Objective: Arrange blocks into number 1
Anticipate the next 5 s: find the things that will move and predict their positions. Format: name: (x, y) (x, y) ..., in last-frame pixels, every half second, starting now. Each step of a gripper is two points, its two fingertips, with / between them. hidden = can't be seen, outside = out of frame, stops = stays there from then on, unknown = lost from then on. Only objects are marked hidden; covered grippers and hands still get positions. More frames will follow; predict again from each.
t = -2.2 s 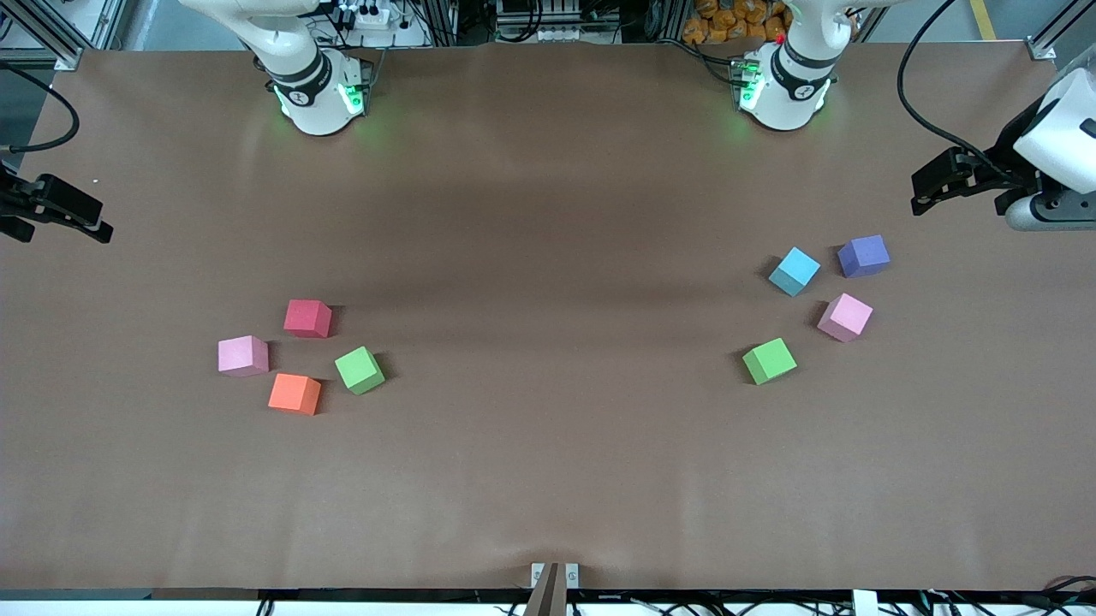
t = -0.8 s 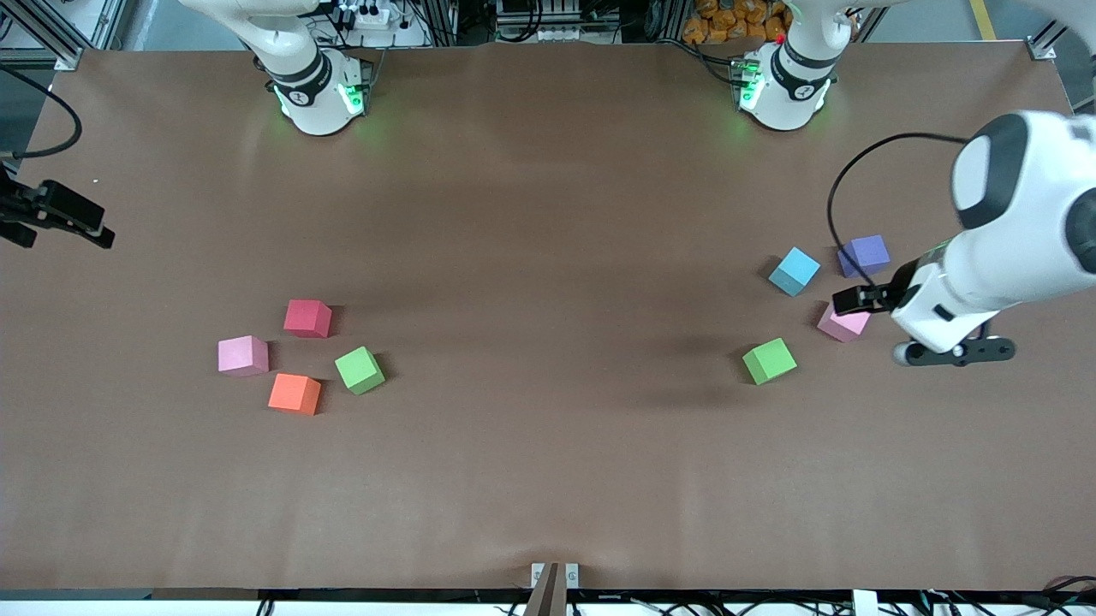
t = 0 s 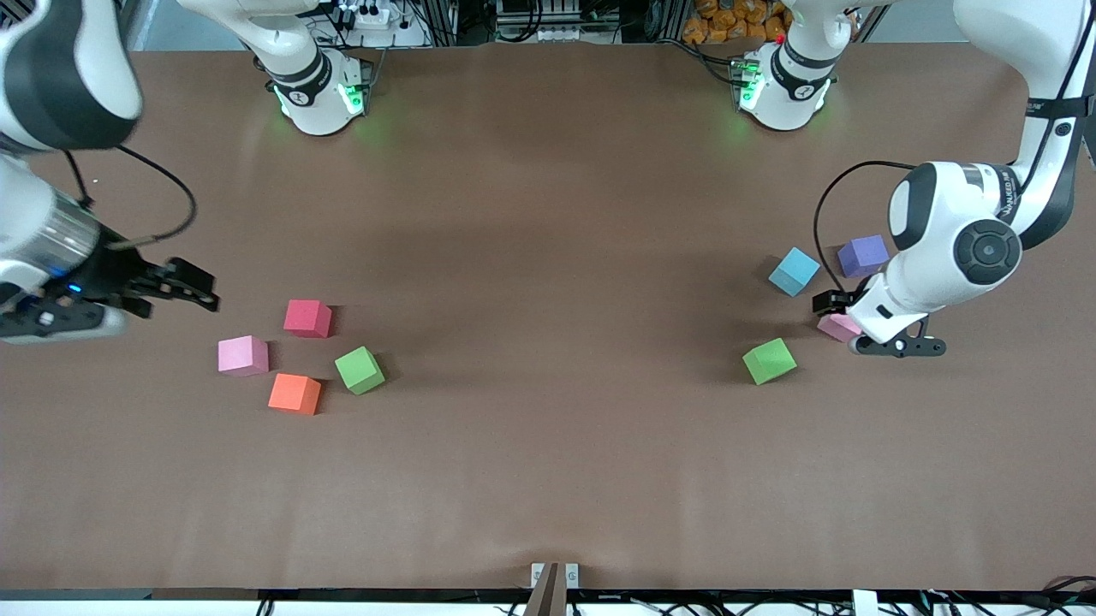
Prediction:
robot's left gripper: (822, 313)/(873, 314) (847, 306)/(895, 318) (832, 304)/(877, 322) (825, 308)/(869, 327) (821, 307)/(862, 327) (827, 312)/(854, 325) (830, 320)/(859, 331) (747, 299)/(776, 305) (661, 262)/(690, 264) (592, 212)/(620, 212) (556, 180)/(583, 182)
robot's right gripper: (155, 313)/(217, 307) (230, 361)/(287, 351) (264, 375)/(318, 364) (300, 368)/(351, 355) (321, 380)/(368, 361) (325, 385)/(370, 365) (330, 387)/(374, 368) (333, 386)/(376, 366) (337, 379)/(379, 360) (338, 379)/(378, 362) (344, 377)/(372, 366)

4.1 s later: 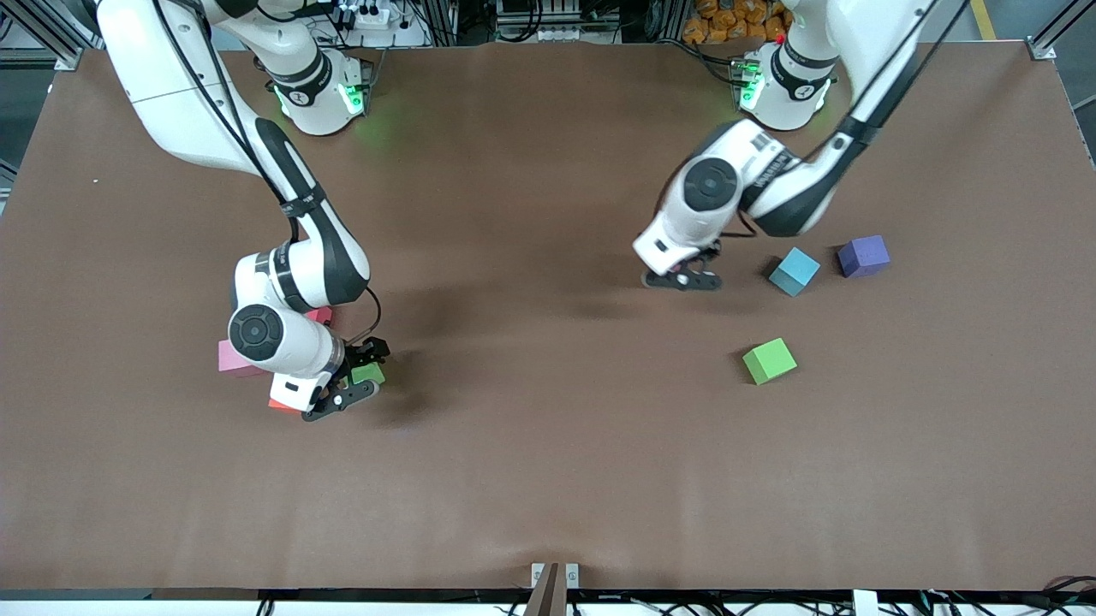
green block: (361, 371) (360, 374) (358, 377) (356, 380) (345, 383) (362, 373) (422, 338) (482, 296) (533, 253) (554, 221) (558, 207)
robot's left gripper: (654, 258)/(683, 260) (585, 207)/(614, 207) (554, 178)/(581, 181) (547, 170)/(573, 172) (540, 173)/(577, 175) (550, 205)/(593, 201) (637, 293)/(681, 278) (731, 347)/(772, 323) (761, 367)/(800, 342) (756, 372)/(792, 347) (746, 371)/(783, 349)
robot's right gripper: (337, 378)/(379, 359) (338, 379)/(377, 362) (344, 377)/(372, 367) (340, 382)/(371, 374) (323, 380)/(357, 380) (337, 373)/(370, 376) (408, 332)/(440, 334) (489, 284)/(520, 286) (518, 249)/(549, 249) (543, 212)/(573, 212) (542, 204)/(571, 206)

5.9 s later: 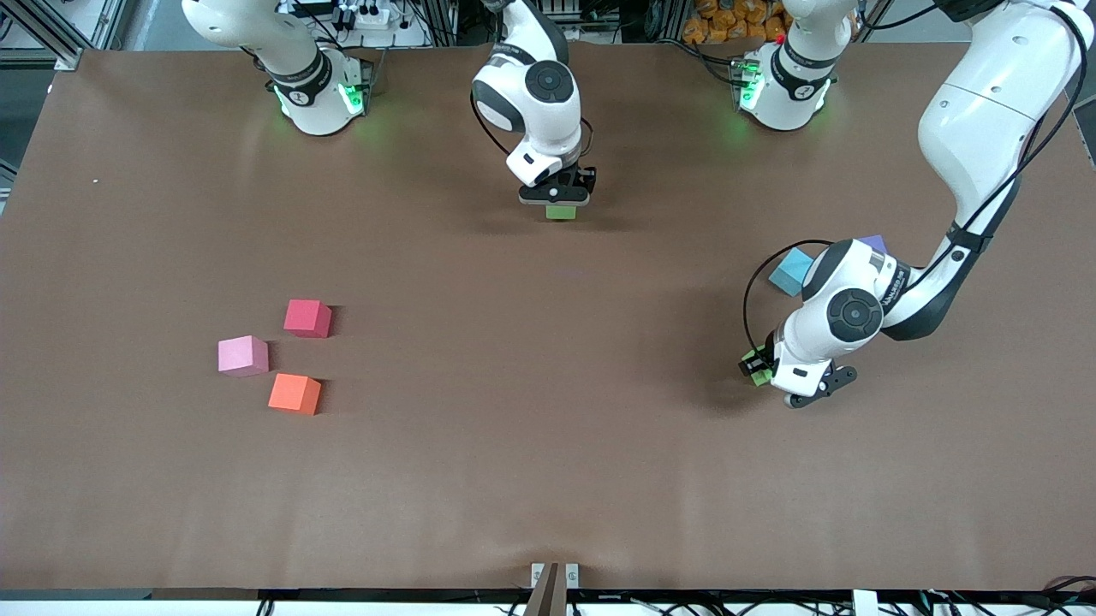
green block: (767, 361) (767, 361) (746, 359) (721, 356) hidden hidden hidden (560, 234) stops
robot's left gripper: (749, 368)/(775, 355) (749, 369)/(774, 356) (743, 368)/(768, 355) (707, 361)/(733, 349) (638, 325)/(665, 314) (570, 270)/(598, 263) (548, 238)/(575, 235) (549, 232)/(576, 231) (545, 234)/(572, 234) (545, 230)/(574, 230) (536, 230)/(577, 230)
robot's right gripper: (547, 197)/(575, 198) (543, 197)/(578, 198) (541, 200)/(584, 202) (456, 249)/(502, 259) (322, 308)/(371, 319) (235, 345)/(286, 351) (232, 367)/(281, 367) (252, 371)/(295, 376) (254, 377)/(296, 386) (254, 388)/(297, 397) (267, 391)/(310, 399)

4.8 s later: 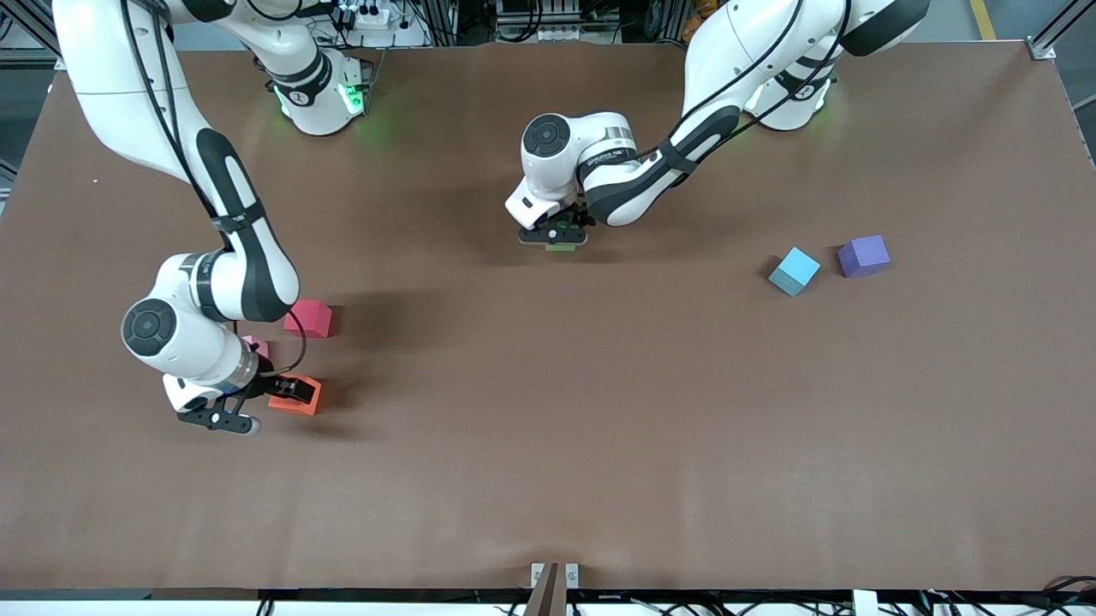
orange block: (294, 394) (294, 394) (294, 394) (298, 395) (304, 399) (387, 373) (486, 322) (535, 292) (547, 283) (559, 266) (558, 262)
robot's left gripper: (536, 227)/(577, 228) (543, 242)/(587, 240) (622, 295)/(668, 285) (714, 326)/(758, 309) (763, 308)/(804, 287) (792, 288)/(828, 262) (785, 284)/(818, 257) (779, 281)/(812, 255) (781, 283)/(812, 256) (779, 282)/(805, 259) (778, 283)/(798, 267)
robot's right gripper: (264, 391)/(307, 399) (269, 390)/(310, 398) (274, 392)/(312, 399) (279, 394)/(310, 400) (288, 398)/(319, 403) (355, 382)/(389, 385) (475, 320)/(508, 321) (529, 280)/(562, 280) (532, 280)/(563, 279) (543, 264)/(573, 263) (543, 262)/(572, 260)

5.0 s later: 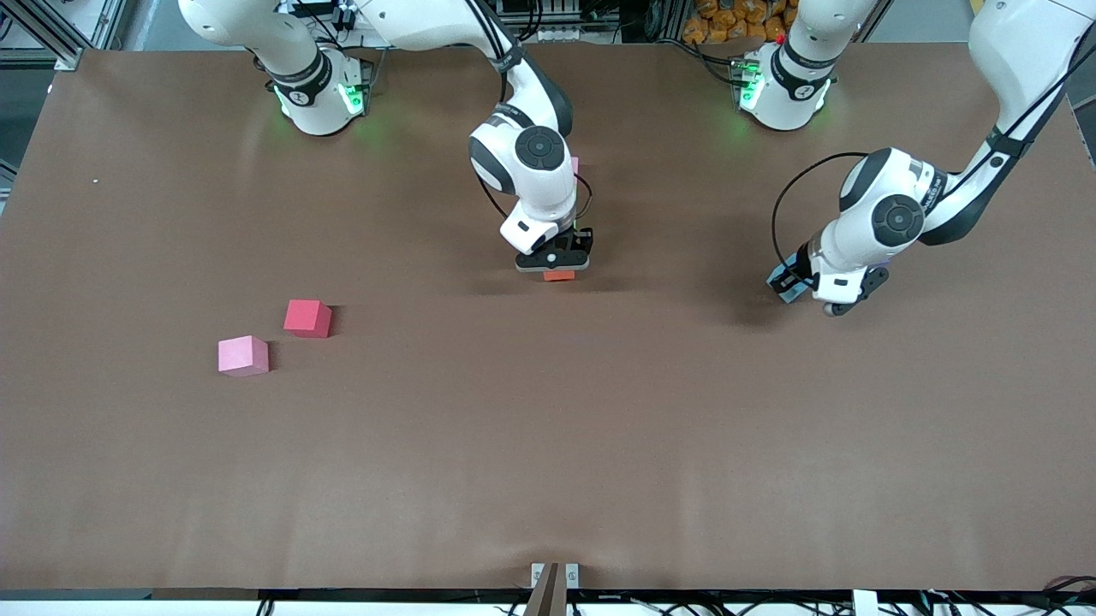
light blue block: (791, 279) (776, 307) (733, 320) (690, 333) hidden hidden hidden hidden (565, 293) stops
robot's left gripper: (778, 284)/(797, 268) (762, 308)/(783, 294) (719, 327)/(742, 316) (676, 331)/(701, 322) (621, 322)/(648, 316) (578, 319)/(604, 313) (568, 307)/(594, 305) (550, 292)/(576, 292) (548, 288)/(574, 288) (544, 283)/(569, 283) (543, 281)/(568, 281)
robot's right gripper: (543, 262)/(572, 260) (543, 261)/(572, 259) (540, 259)/(577, 257) (503, 272)/(549, 273) (398, 307)/(444, 315) (266, 333)/(320, 339) (155, 273)/(222, 277) (77, 248)/(148, 248) (69, 248)/(140, 246) stops

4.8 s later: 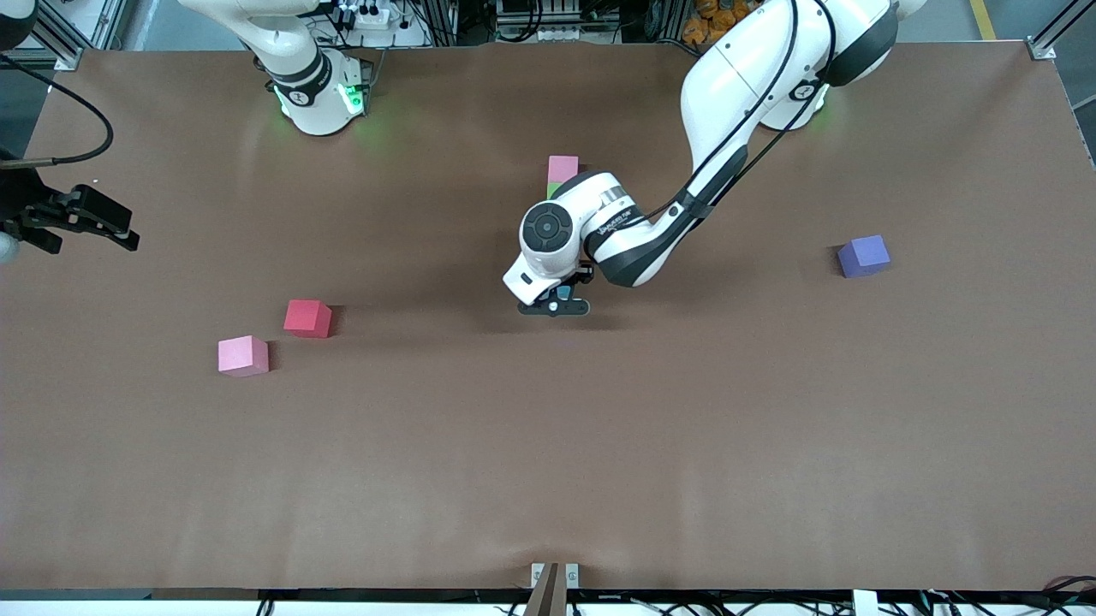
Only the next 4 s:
robot's left gripper: (543, 281)/(568, 281) (541, 281)/(570, 281) (543, 288)/(587, 286) (609, 327)/(660, 316) (677, 328)/(733, 311) (720, 300)/(779, 286) (791, 261)/(851, 248) (866, 241)/(933, 229) (893, 190)/(971, 191)

